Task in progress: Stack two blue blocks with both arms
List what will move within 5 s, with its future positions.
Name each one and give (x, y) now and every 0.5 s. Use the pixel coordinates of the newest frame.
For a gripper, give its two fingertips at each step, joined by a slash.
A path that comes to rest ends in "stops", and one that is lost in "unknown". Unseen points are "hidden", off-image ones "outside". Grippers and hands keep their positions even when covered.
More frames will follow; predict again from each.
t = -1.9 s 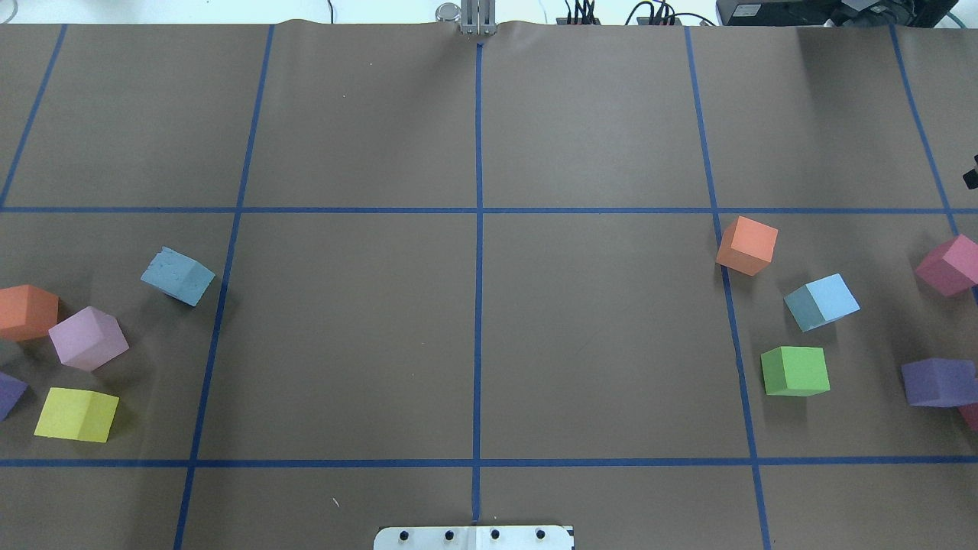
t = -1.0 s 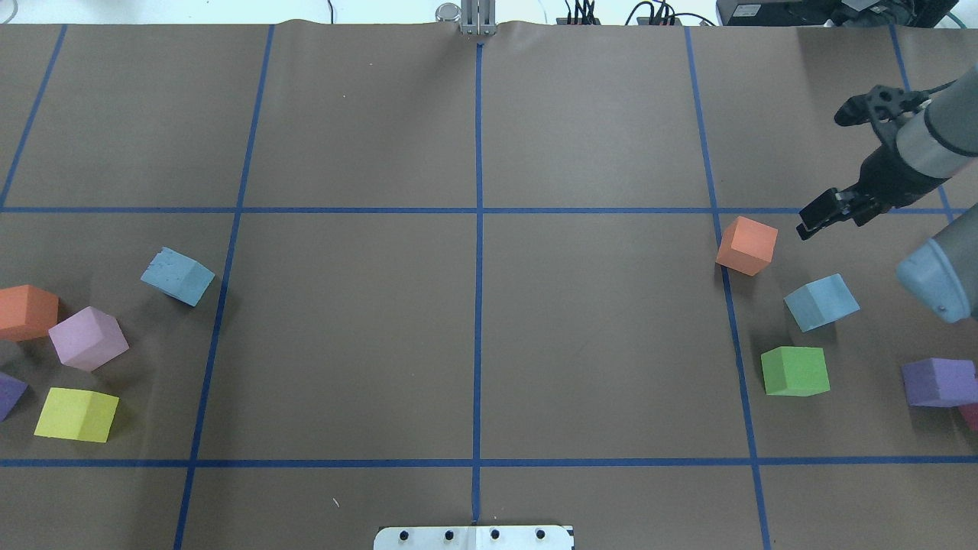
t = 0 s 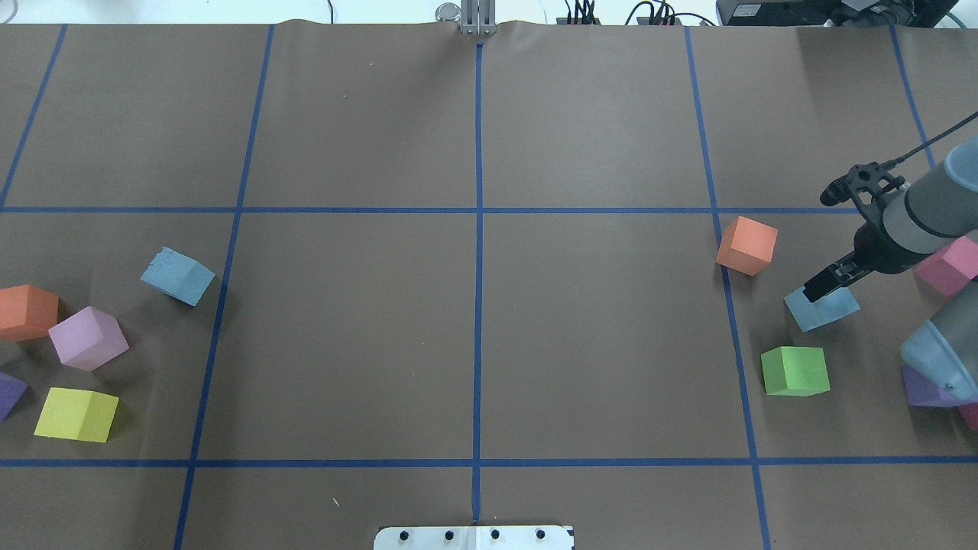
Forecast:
light blue block: (822, 302) (822, 302) (822, 302) (819, 301) (798, 284) (738, 236) (617, 259) (530, 284) (494, 301) (487, 320) (479, 329)
robot's left gripper: outside outside outside outside outside outside (82, 225)/(141, 237) (134, 237)/(189, 251) (149, 245)/(200, 259) (160, 261)/(210, 276) (160, 267)/(209, 283)
robot's right gripper: (808, 296)/(853, 272) (801, 308)/(846, 286) (797, 313)/(842, 292) (802, 312)/(830, 298) (784, 292)/(812, 280) (714, 237)/(749, 229) (592, 263)/(631, 260) (502, 284)/(541, 285) (472, 307)/(509, 311) (471, 321)/(507, 324) (466, 326)/(502, 331)

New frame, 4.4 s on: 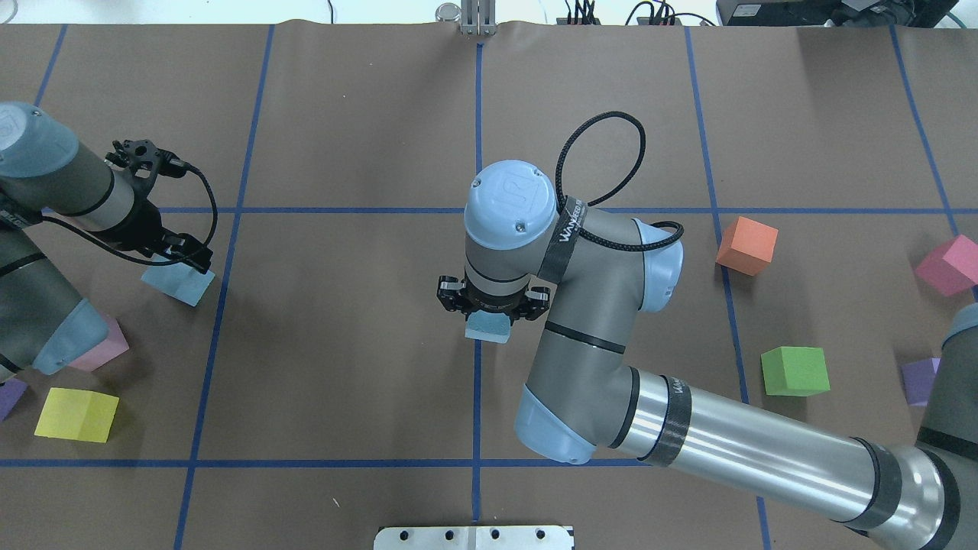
light blue block: (179, 277) (179, 277) (179, 277) (179, 277) (188, 277) (214, 277) (306, 278) (397, 279) (459, 283) (469, 293) (473, 304)
robot's left gripper: (157, 256)/(207, 271) (160, 267)/(210, 283) (160, 267)/(209, 283) (160, 268)/(208, 284) (171, 273)/(203, 284) (199, 267)/(229, 276) (287, 235)/(325, 238) (402, 266)/(442, 264) (444, 281)/(482, 278) (450, 292)/(487, 290) (456, 306)/(492, 304)
robot's right gripper: (471, 318)/(508, 322) (470, 324)/(506, 328) (461, 331)/(497, 335) (461, 329)/(497, 331) (451, 296)/(510, 302) (550, 230)/(612, 233) (721, 174)/(781, 167) (872, 137)/(928, 122) (956, 111)/outside outside outside

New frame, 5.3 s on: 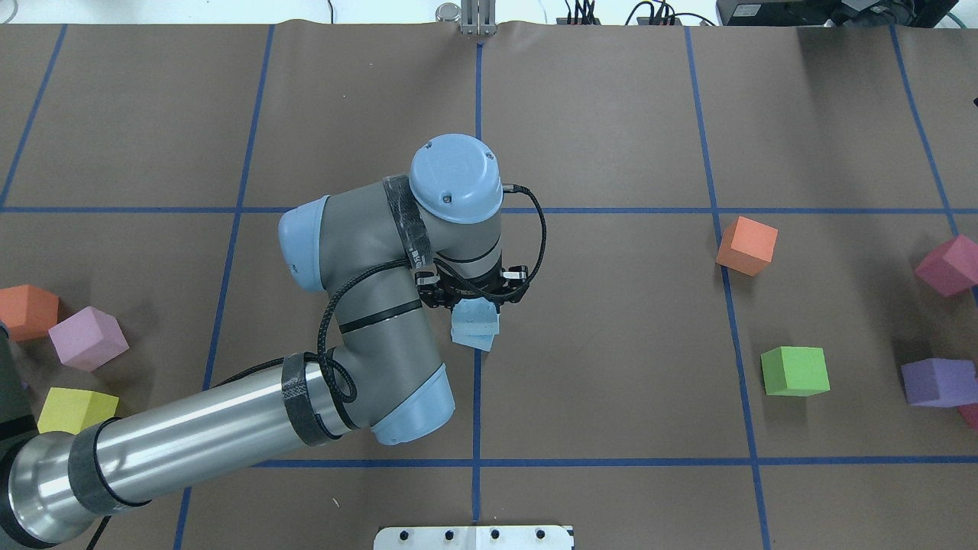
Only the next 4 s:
robot's left gripper: (456, 307)/(493, 306) (444, 300)/(503, 298) (409, 254)/(475, 251) (185, 138)/(254, 143) outside outside outside outside outside

